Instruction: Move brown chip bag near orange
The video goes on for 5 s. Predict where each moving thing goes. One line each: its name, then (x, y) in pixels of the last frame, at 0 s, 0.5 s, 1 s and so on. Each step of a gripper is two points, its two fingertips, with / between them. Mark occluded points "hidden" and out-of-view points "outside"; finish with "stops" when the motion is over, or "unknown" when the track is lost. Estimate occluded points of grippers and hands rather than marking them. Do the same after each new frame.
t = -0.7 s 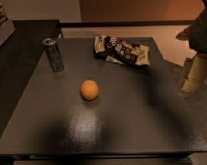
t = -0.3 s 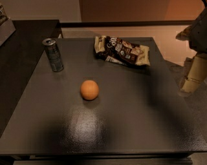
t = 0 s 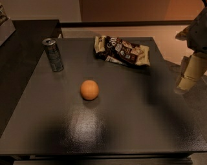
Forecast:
robot gripper: (179, 92)/(177, 84) (168, 82)/(166, 75) (158, 74)/(157, 67) (149, 67)/(149, 60) (140, 59)/(141, 53) (131, 55)/(132, 49) (123, 55)/(123, 48) (117, 54)/(118, 47) (113, 56)/(115, 48) (110, 58)/(114, 49) (109, 58)/(113, 52)

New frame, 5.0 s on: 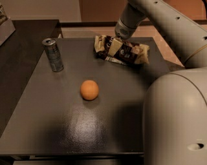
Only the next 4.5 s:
brown chip bag: (122, 51) (124, 50) (127, 51) (127, 53) (123, 56) (115, 59) (110, 63) (108, 66) (109, 67) (110, 69)
robot gripper: (109, 58)/(113, 52) (113, 57)/(115, 53) (116, 56)/(117, 54) (116, 58)/(118, 55) (112, 60)/(114, 57) (104, 63)/(106, 60) (100, 67)/(101, 64) (98, 70)/(99, 68) (97, 72)/(100, 68) (96, 75)/(102, 66)

